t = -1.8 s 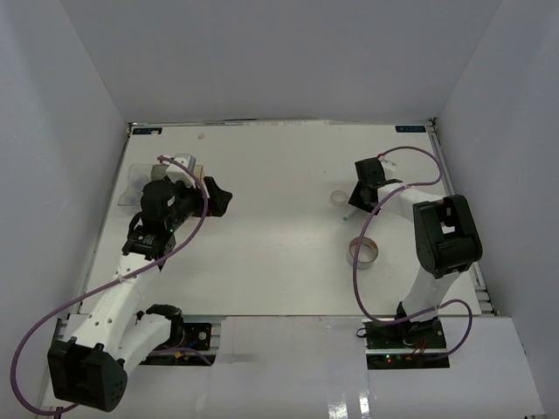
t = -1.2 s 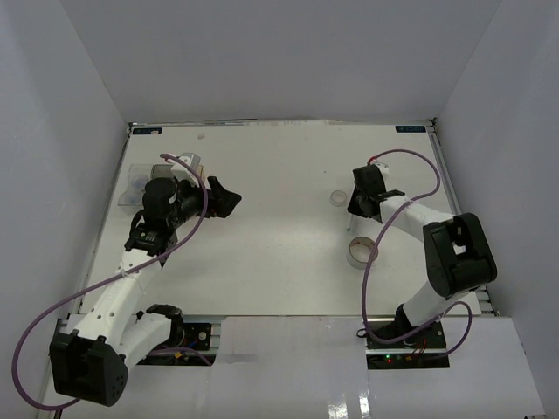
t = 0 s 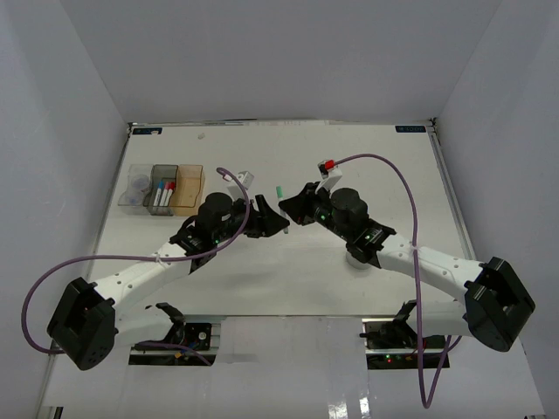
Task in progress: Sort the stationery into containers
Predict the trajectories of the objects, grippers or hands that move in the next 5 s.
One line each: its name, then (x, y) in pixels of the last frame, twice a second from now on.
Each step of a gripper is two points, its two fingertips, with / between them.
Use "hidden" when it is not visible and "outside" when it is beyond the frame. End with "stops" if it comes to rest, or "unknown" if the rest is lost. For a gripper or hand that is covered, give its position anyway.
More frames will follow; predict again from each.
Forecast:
white marker with green cap: (282, 209) (284, 214) (277, 219) (231, 201) (183, 175) hidden hidden hidden hidden hidden (165, 193)
large tape roll: (362, 252) (362, 252) (362, 252) (362, 252) (362, 252) (362, 252) (362, 252) (362, 252) (362, 252) (359, 252) (346, 250)
robot's left gripper: (276, 221)/(289, 222) (288, 222)/(291, 222) (283, 226)/(286, 227) (240, 211)/(244, 211) (173, 179)/(176, 178) (156, 179)/(159, 179) (153, 187)/(165, 188) (152, 176)/(173, 173) (188, 196)/(212, 195) (201, 212)/(224, 211) (231, 225)/(250, 223)
robot's right gripper: (281, 201)/(282, 201) (283, 206)/(284, 206) (287, 204)/(297, 202) (310, 203)/(335, 200) (315, 219)/(338, 211) (314, 228)/(336, 217) (314, 227)/(336, 217) (328, 222)/(353, 217) (361, 228)/(389, 234) (362, 250)/(380, 254) (359, 250)/(361, 250)

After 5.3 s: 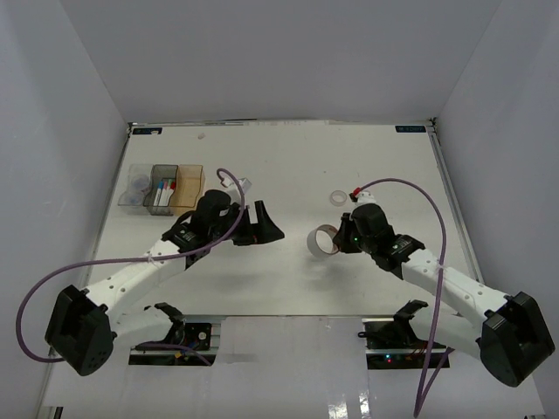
large tape roll: (323, 242) (313, 237) (306, 233) (301, 234) (274, 220) (203, 166) (194, 175) (189, 180) stops
robot's left gripper: (263, 236)/(283, 234) (281, 240)/(302, 238) (293, 237)/(310, 234) (296, 236)/(307, 234) (264, 218)/(278, 217) (186, 160)/(202, 159) (182, 175)/(196, 175) (179, 177)/(194, 176) (179, 180)/(197, 179) (172, 163)/(199, 160) (184, 193)/(209, 189)
robot's right gripper: (334, 239)/(336, 238) (319, 232)/(321, 232) (314, 229)/(316, 229) (307, 230)/(320, 229) (316, 225)/(341, 222) (329, 236)/(354, 232) (333, 239)/(359, 234) (332, 241)/(358, 235) (331, 240)/(357, 234) (341, 221)/(369, 220) (351, 187)/(375, 192)

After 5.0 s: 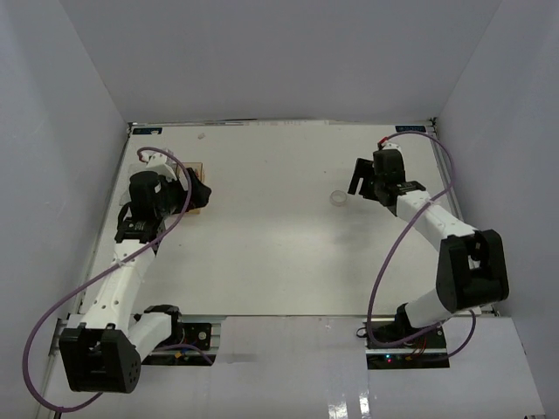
small clear tape roll: (338, 198) (338, 198) (338, 198) (330, 206) (292, 224) (286, 223) (283, 226) (281, 225) (257, 218) hidden (189, 194)
robot's left gripper: (184, 193)/(209, 189) (195, 199)/(219, 195) (196, 199)/(219, 195) (208, 202)/(229, 198) (255, 225)/(275, 222) (270, 232)/(287, 230) (275, 226)/(288, 224) (279, 227)/(284, 226) (257, 219)/(262, 219) (205, 196)/(211, 194) (184, 196)/(188, 191)
robot's right gripper: (351, 187)/(374, 192) (344, 191)/(362, 195) (342, 193)/(352, 195) (338, 203)/(339, 203) (297, 221)/(298, 221) (290, 220)/(291, 220) (287, 223)/(288, 223) (285, 223)/(288, 223) (284, 221)/(305, 216) (312, 225)/(337, 220) (335, 234)/(361, 232)

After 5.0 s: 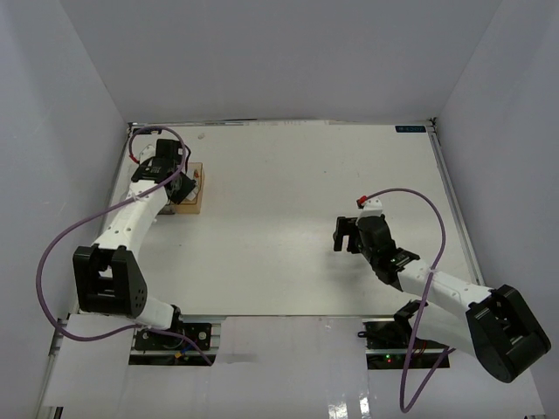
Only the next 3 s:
robot's left gripper: (185, 196)/(189, 191) (182, 197)/(186, 192) (180, 204)/(190, 186) (148, 183)/(170, 161) (137, 205)/(170, 196) (144, 227)/(176, 220) (136, 231)/(168, 223)
robot's right gripper: (334, 234)/(360, 232) (335, 232)/(360, 230) (334, 233)/(358, 231) (339, 217)/(365, 214) (377, 203)/(409, 198) (386, 215)/(419, 211) (386, 216)/(419, 211)

